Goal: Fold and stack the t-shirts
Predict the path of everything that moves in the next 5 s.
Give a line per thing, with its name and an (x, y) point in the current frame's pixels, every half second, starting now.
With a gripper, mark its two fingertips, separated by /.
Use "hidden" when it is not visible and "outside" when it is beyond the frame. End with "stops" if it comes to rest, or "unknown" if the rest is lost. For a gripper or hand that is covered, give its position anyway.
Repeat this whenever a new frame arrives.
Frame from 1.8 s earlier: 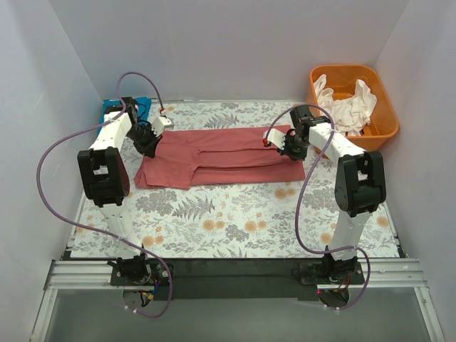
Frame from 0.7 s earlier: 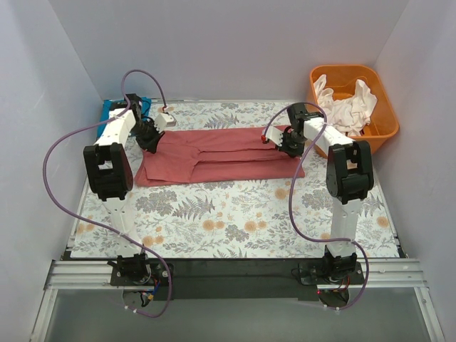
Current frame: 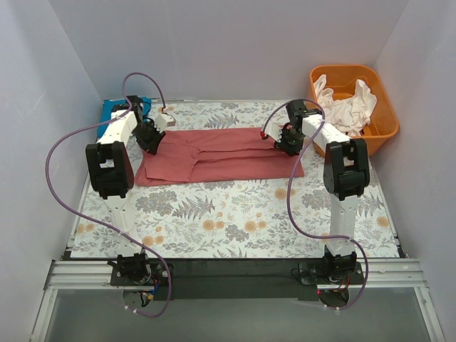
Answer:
red t-shirt: (218, 156) (218, 156) (220, 163) (222, 170) stops
robot's left gripper: (154, 152)/(156, 154) (132, 164)/(140, 166) (139, 182)/(148, 182) (141, 190)/(142, 190) (138, 191)/(145, 193) (150, 196)/(159, 196) (155, 198)/(158, 197) (166, 160)/(167, 159) (168, 149)/(174, 145) (156, 130)/(164, 129) (161, 144)/(168, 145)
robot's right gripper: (291, 156)/(292, 150) (293, 163)/(298, 155) (290, 174)/(295, 166) (295, 176)/(298, 170) (292, 179)/(297, 170) (225, 182)/(231, 174) (214, 186)/(220, 178) (242, 181)/(249, 174) (248, 180)/(254, 172) (253, 174)/(257, 168) (252, 174)/(256, 167)

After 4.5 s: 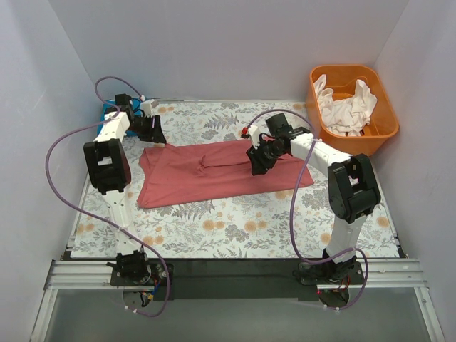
red t-shirt: (222, 170) (222, 170) (222, 170) (222, 169) (222, 168) (223, 169) (224, 169) (224, 169) (232, 175) stops
robot's left gripper: (159, 142)/(166, 142) (166, 144)/(173, 145) (170, 146)/(171, 146) (163, 137)/(164, 137) (168, 149)/(169, 149) (181, 170)/(182, 171) (176, 170)/(182, 173) (166, 179)/(175, 181) (163, 189)/(170, 189) (177, 133)/(184, 134) (175, 135)/(183, 135)
robot's right gripper: (252, 174)/(257, 167) (252, 174)/(257, 168) (253, 175)/(257, 169) (253, 175)/(258, 169) (253, 176)/(258, 170) (254, 177)/(258, 171) (259, 159)/(263, 153) (274, 151)/(278, 145) (288, 171)/(289, 167) (279, 207)/(280, 201) (281, 209)/(282, 207)

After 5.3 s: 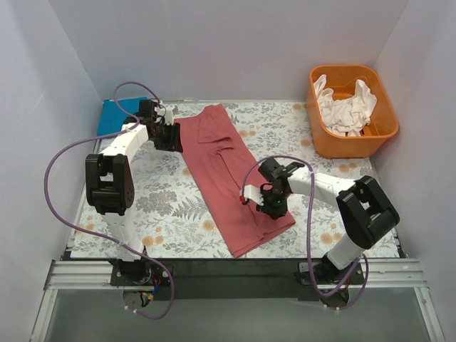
red t-shirt: (231, 180) (224, 193) (222, 189) (219, 182) (219, 180) (219, 174) (221, 165) stops
robot's left gripper: (175, 150)/(183, 151) (188, 164)/(196, 164) (194, 150)/(200, 151) (196, 141)/(203, 142) (194, 159)/(200, 160) (195, 154)/(201, 155) (196, 145)/(204, 145) (189, 108)/(206, 114) (186, 166)/(194, 187) (189, 221)/(189, 239) (192, 220)/(192, 237)
robot's right gripper: (273, 219)/(273, 216) (246, 247)/(244, 242) (243, 176)/(244, 172) (247, 146)/(250, 143) (240, 156)/(242, 153) (240, 144)/(242, 142) (242, 136)/(245, 132) (231, 103)/(244, 85) (234, 182)/(234, 155) (248, 237)/(243, 222) (251, 233)/(248, 221)

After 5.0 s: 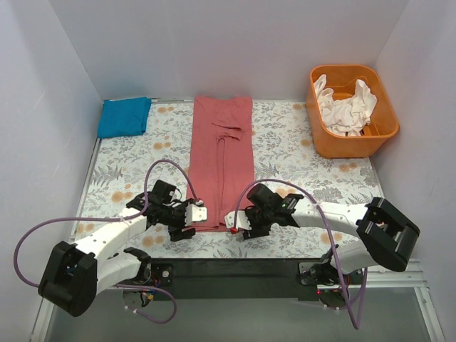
red t-shirt: (221, 165) (221, 165) (221, 169) (221, 162) (221, 154) (221, 148) (221, 146) (221, 145) (221, 145) (221, 145) (221, 140)
robot's left gripper: (192, 220)/(192, 238) (193, 223)/(193, 231) (191, 231)/(191, 232) (193, 196)/(193, 198) (194, 167)/(194, 169) (195, 149)/(196, 151) (192, 141)/(195, 147) (181, 141)/(187, 158) (191, 171)/(194, 188) (191, 178)/(193, 189) (192, 161)/(193, 163)
robot's right gripper: (252, 234)/(248, 221) (248, 228)/(247, 222) (247, 232)/(247, 232) (247, 203)/(247, 203) (246, 172)/(246, 172) (244, 151)/(244, 151) (244, 148)/(243, 137) (247, 165)/(246, 155) (245, 188)/(244, 180) (246, 186)/(245, 183) (248, 168)/(248, 168)

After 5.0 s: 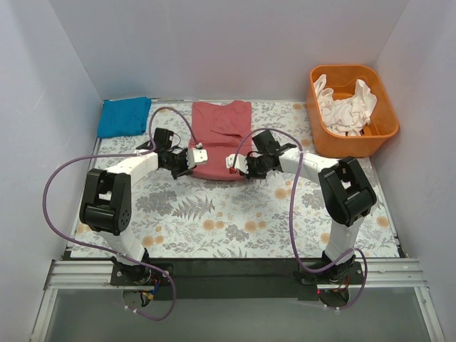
red t-shirt: (221, 141) (221, 134) (221, 171) (221, 180) (222, 182) (221, 178) (220, 175) (220, 173) (217, 170) (218, 172) (221, 187)
robot's left gripper: (192, 172)/(192, 174) (191, 163)/(192, 164) (186, 195)/(186, 197) (185, 190)/(185, 192) (187, 175)/(187, 176) (186, 160)/(186, 162) (189, 153)/(189, 154) (188, 153)/(189, 154) (187, 151)/(187, 153) (188, 158)/(189, 159) (191, 176)/(191, 178)
robot's right gripper: (248, 176)/(248, 176) (250, 160)/(250, 160) (255, 198)/(255, 198) (254, 185)/(254, 185) (253, 173)/(253, 173) (248, 155)/(248, 155) (248, 150)/(248, 150) (246, 148)/(246, 148) (243, 146)/(243, 146) (241, 155)/(241, 155) (247, 170)/(247, 170)

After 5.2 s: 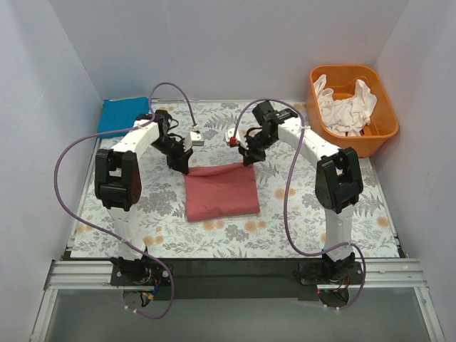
red t-shirt: (222, 192) (217, 186) (218, 177) (219, 177) (219, 176) (220, 176) (223, 176) (228, 176) stops
robot's left gripper: (188, 172)/(188, 174) (185, 168)/(187, 171) (187, 157)/(188, 158) (190, 152)/(191, 154) (189, 147)/(194, 148) (201, 189)/(204, 186) (189, 188)/(191, 184) (168, 178)/(173, 170) (165, 190)/(172, 180) (174, 193)/(183, 177) (196, 187)/(205, 170)
robot's right gripper: (244, 165)/(244, 165) (240, 164)/(239, 162) (244, 153)/(244, 153) (247, 157)/(247, 156) (246, 150)/(251, 139) (231, 197)/(233, 192) (244, 193)/(247, 191) (209, 199)/(210, 186) (202, 208)/(202, 195) (202, 197)/(202, 197) (198, 188)/(198, 188)

